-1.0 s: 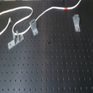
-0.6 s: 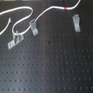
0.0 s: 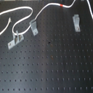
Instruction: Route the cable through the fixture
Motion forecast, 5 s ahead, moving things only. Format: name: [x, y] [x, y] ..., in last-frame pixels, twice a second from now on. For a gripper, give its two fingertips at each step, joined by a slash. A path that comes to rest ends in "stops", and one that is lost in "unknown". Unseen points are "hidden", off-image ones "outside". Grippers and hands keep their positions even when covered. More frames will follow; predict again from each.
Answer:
white cable with red marker: [32, 24] [33, 21] [34, 20] [34, 19] [34, 19] [34, 18] [34, 18] stops
robot gripper: [83, 0]/[82, 0] [79, 5]/[78, 4] [75, 9]/[75, 7] [72, 14]/[72, 12] [71, 15]/[71, 13] [70, 18]/[71, 16] [70, 18]/[70, 16] [69, 19]/[69, 17] [68, 19]/[68, 17] [68, 21]/[68, 19] [68, 21]/[68, 19]

